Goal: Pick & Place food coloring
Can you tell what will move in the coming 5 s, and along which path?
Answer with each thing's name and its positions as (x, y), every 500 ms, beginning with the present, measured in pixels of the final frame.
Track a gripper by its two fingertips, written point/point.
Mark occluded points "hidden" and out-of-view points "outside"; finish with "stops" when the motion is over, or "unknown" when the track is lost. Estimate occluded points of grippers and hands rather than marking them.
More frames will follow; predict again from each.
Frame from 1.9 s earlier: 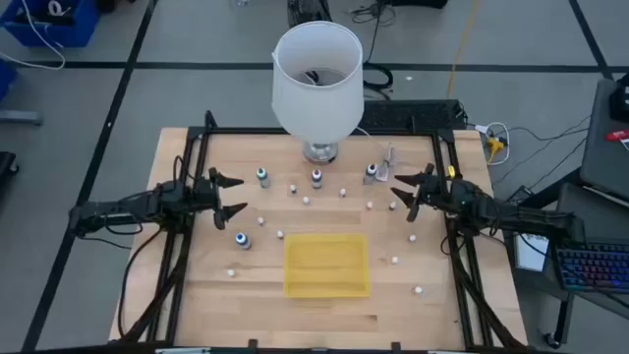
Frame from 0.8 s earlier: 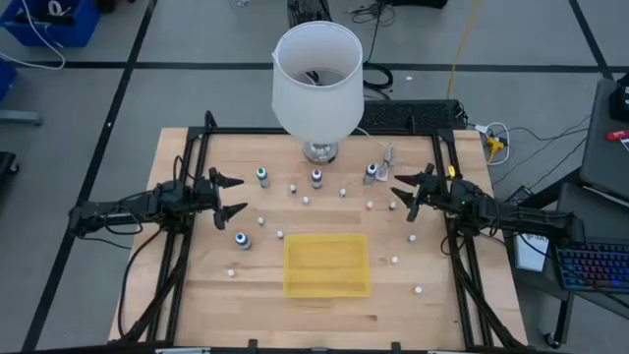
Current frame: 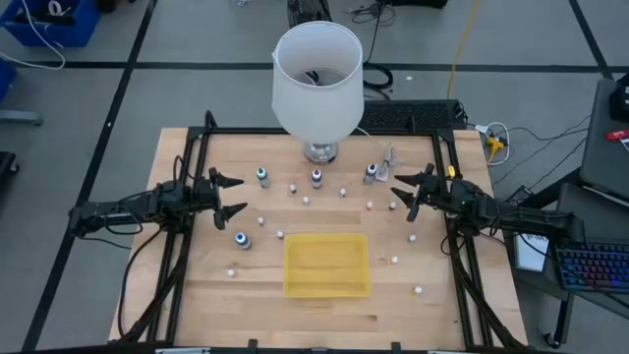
robot's right gripper: (390, 188)/(395, 178) (390, 188)/(395, 178) (390, 188)/(395, 178) (390, 188)/(395, 178) (390, 191)/(393, 182) (397, 209)/(393, 201) (410, 232)/(405, 225) (406, 294)/(415, 289) (418, 292)/(429, 288) (413, 287)/(424, 283) (413, 289)/(423, 284)

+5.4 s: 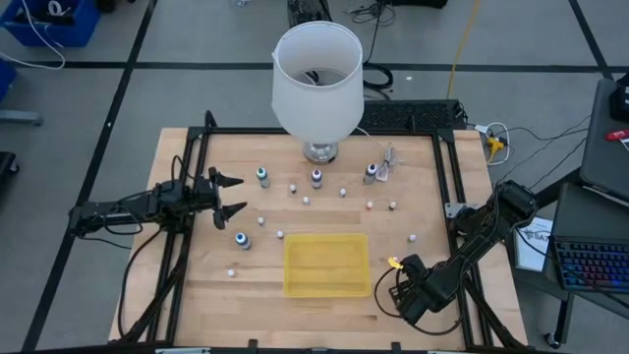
robot's right gripper: (410, 288)/(420, 284) (413, 291)/(424, 287) (412, 292)/(423, 287) (412, 291)/(423, 287) (414, 290)/(419, 287) (408, 285)/(412, 283) (382, 266)/(384, 263) (336, 240)/(337, 236) (337, 244)/(338, 241) (345, 253)/(347, 250) (345, 255)/(348, 250)

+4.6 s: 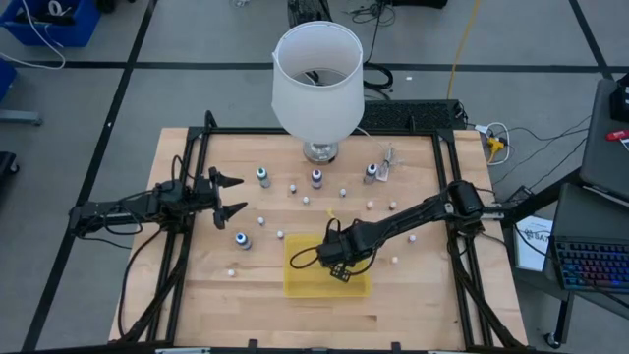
robot's right gripper: (346, 253)/(347, 250) (345, 256)/(348, 249) (346, 259)/(350, 250) (379, 248)/(386, 240) (406, 241)/(414, 233) (410, 237)/(420, 229) (405, 239)/(415, 232) (405, 239)/(415, 232) (406, 239)/(414, 233) (404, 232)/(406, 231) (383, 223)/(385, 220)

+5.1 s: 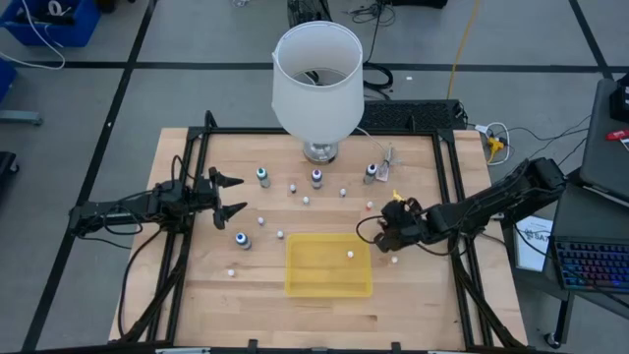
robot's right gripper: (377, 221)/(379, 219) (346, 229)/(347, 224) (323, 256)/(324, 252) (344, 275)/(345, 271) (353, 276)/(354, 272) (351, 277)/(352, 274) (348, 286)/(351, 277) (349, 286)/(354, 275) (376, 266)/(383, 256) (394, 261)/(402, 252) (393, 262)/(400, 254)

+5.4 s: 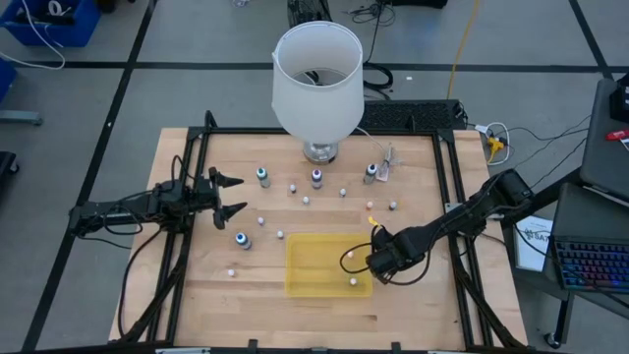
robot's right gripper: (389, 261)/(395, 253) (389, 263)/(396, 255) (389, 263)/(396, 255) (391, 262)/(394, 259) (385, 249)/(387, 247) (359, 240)/(360, 237) (338, 241)/(339, 236) (330, 253)/(330, 249) (343, 269)/(344, 266) (346, 273)/(347, 269) (346, 275)/(347, 268)

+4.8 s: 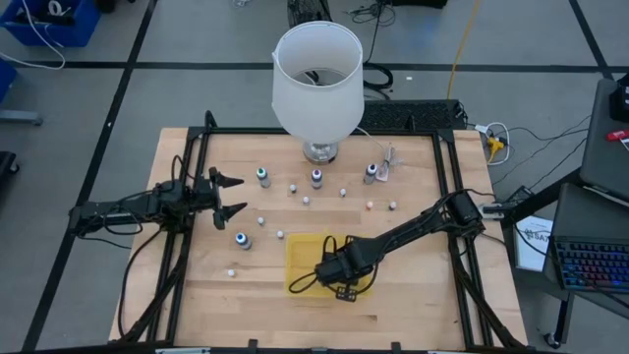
robot's right gripper: (346, 274)/(347, 268) (345, 275)/(347, 266) (355, 254)/(357, 245) (367, 218)/(370, 211) (391, 202)/(401, 192) (390, 203)/(400, 195) (387, 204)/(397, 197) (386, 207)/(396, 199) (387, 205)/(394, 200) (389, 201)/(391, 199) (369, 211)/(370, 209)

